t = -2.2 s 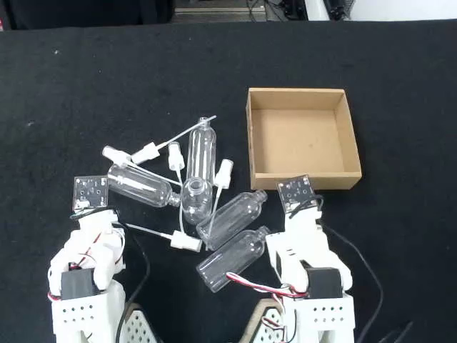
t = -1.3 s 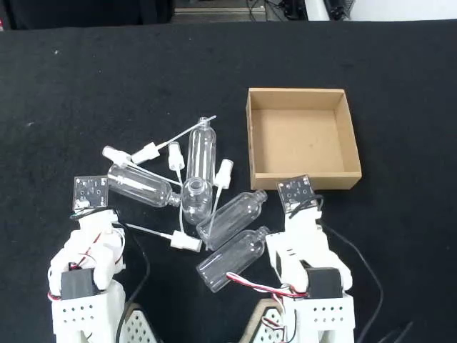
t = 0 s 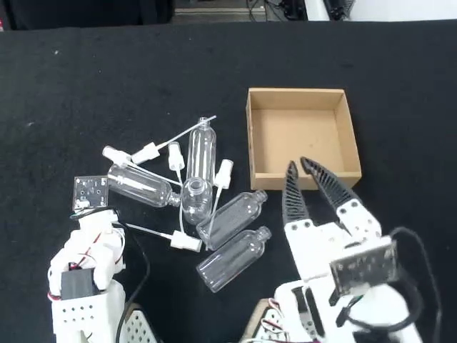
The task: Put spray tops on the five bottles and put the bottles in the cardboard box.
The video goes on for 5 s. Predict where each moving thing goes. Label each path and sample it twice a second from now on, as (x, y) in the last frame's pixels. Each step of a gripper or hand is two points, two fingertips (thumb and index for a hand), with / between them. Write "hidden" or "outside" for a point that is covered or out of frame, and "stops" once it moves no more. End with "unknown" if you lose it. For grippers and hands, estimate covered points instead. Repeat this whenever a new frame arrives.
clear plastic bottle: (196, 201) (196, 201) (196, 201) (196, 201) (196, 201) (196, 201) (196, 201) (200, 188) (204, 175) (207, 177) (210, 178)
right gripper: (292, 161)/(302, 158) (213, 180)/(236, 165) (179, 189)/(209, 170) (176, 192)/(208, 173) (174, 194)/(206, 176) (174, 198)/(205, 180) (174, 197)/(201, 182) (177, 184)/(204, 165) (180, 171)/(208, 149) (184, 173)/(212, 150) (188, 174)/(216, 152)

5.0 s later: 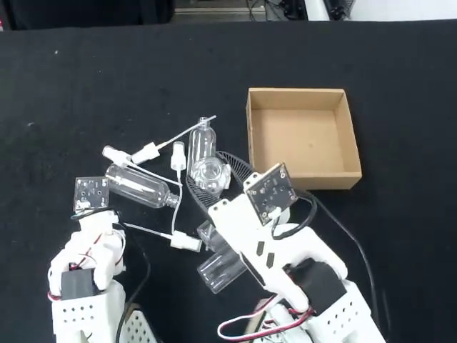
clear plastic bottle: (210, 178) (217, 176) (236, 172) (267, 158) (280, 153) stops
white spray top: (175, 239) (175, 239) (175, 239) (175, 239) hidden hidden hidden hidden (113, 247) hidden hidden
left gripper: (101, 218)/(108, 218) (89, 218)/(98, 220) (111, 217)/(122, 224) (155, 230)/(163, 247) (173, 234)/(178, 256) (175, 234)/(176, 252) (165, 241)/(165, 250) (137, 246)/(139, 255) (110, 245)/(114, 253) (118, 238)/(123, 246) (124, 237)/(131, 245)
right gripper: (188, 174)/(216, 152) (196, 171)/(225, 150) (217, 166)/(247, 148) (247, 150)/(281, 138) (259, 144)/(295, 134) stops

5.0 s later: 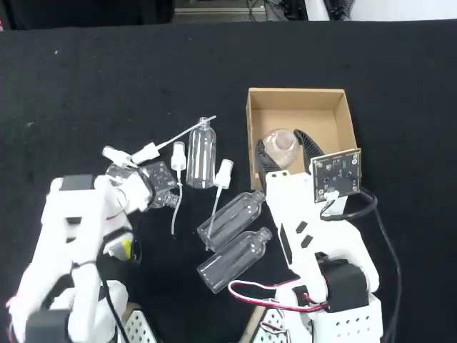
clear plastic bottle: (281, 149) (281, 149) (260, 160) (223, 178) (213, 183) (213, 183) (213, 183) (213, 183) (213, 182) (213, 180) (212, 176)
left gripper: (124, 237)/(131, 245) (116, 237)/(124, 246) (84, 211)/(93, 217) (40, 194)/(52, 196) (45, 215)/(58, 220) (50, 218)/(62, 223) (47, 208)/(58, 212) (45, 206)/(57, 209) (38, 204)/(50, 206) (58, 161)/(71, 163) (99, 94)/(115, 94)
right gripper: (259, 140)/(295, 130) (259, 140)/(295, 130) (239, 152)/(272, 138) (201, 173)/(229, 153) (189, 179)/(217, 157) (189, 179)/(217, 157) (189, 179)/(217, 157) (189, 179)/(217, 157) (189, 179)/(217, 157) (190, 176)/(217, 154) (190, 171)/(218, 149)

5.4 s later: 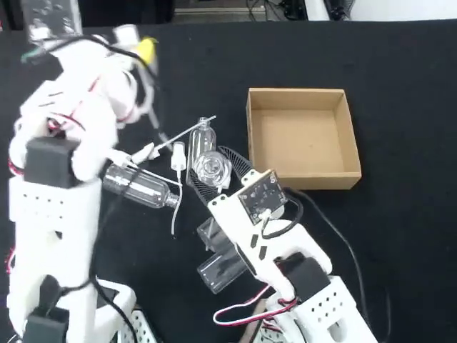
clear plastic bottle: (212, 172) (212, 169) (209, 171) (209, 171) (209, 171) (209, 171) (209, 171) (218, 167) (246, 144) (271, 113) (275, 106)
white spray top: (136, 63) (144, 54) (161, 69) (181, 79) (199, 86) (201, 120) (207, 151) (216, 146) (245, 122) (272, 88) (278, 82)
left gripper: (131, 41)/(150, 39) (134, 35)/(155, 31) (151, 49)/(174, 47) (171, 58)/(199, 61) (191, 64)/(217, 70) (194, 103)/(216, 110) (191, 115)/(228, 124) (168, 111)/(208, 119) (133, 118)/(172, 120) (134, 140)/(167, 139) (134, 142)/(168, 141)
right gripper: (191, 168)/(218, 146) (191, 165)/(218, 143) (188, 166)/(216, 146) (188, 166)/(216, 146) (188, 166)/(216, 146) (188, 166)/(216, 146) (188, 166)/(216, 146) (197, 159)/(226, 141) (226, 132)/(258, 119) (253, 102)/(286, 95) (258, 92)/(290, 89)

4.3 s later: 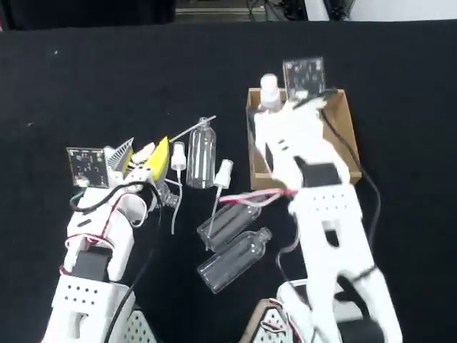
clear plastic bottle: (269, 119) (273, 106) (277, 105) (275, 103) (275, 102) (266, 103) stops
white spray top: (269, 94) (275, 82) (281, 82) (280, 81) (279, 80) (267, 80) stops
right gripper: (250, 108)/(283, 99) (257, 95)/(289, 90) (261, 88)/(292, 87) (259, 84)/(291, 86) (258, 83)/(291, 85) (249, 85)/(282, 84) (246, 87)/(288, 82) (247, 96)/(293, 87) (250, 101)/(296, 92) (283, 109)/(325, 101) (323, 112)/(356, 109)

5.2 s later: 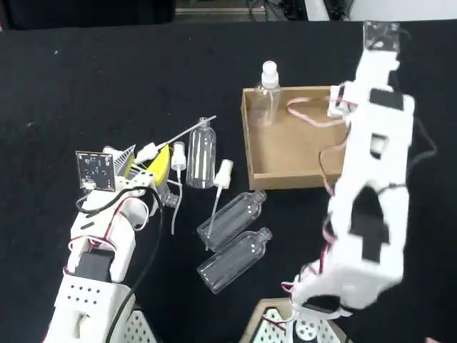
clear plastic bottle: (266, 102) (274, 99) (282, 96) (288, 95) (288, 95) (288, 95) (279, 96) stops
white spray top: (269, 80) (279, 75) (288, 73) (294, 71) (294, 71) (294, 71) (284, 73) stops
cardboard box: (299, 138) (305, 137) (310, 136) (314, 136) (314, 136) (314, 136) (308, 135) stops
right gripper: (340, 111)/(368, 111) (345, 115)/(364, 116) (351, 116)/(364, 118) (353, 114)/(366, 117) (348, 112)/(364, 115) (346, 114)/(361, 117) (333, 108)/(349, 110) (327, 106)/(345, 108) (325, 104)/(345, 105) (326, 100)/(347, 102) (327, 96)/(348, 99)
human hand: (433, 342)/(427, 339) outside outside (446, 342)/(435, 332) (443, 342)/(430, 332) (439, 333)/(405, 310) (411, 320)/(381, 302) (416, 332)/(388, 309) outside outside outside

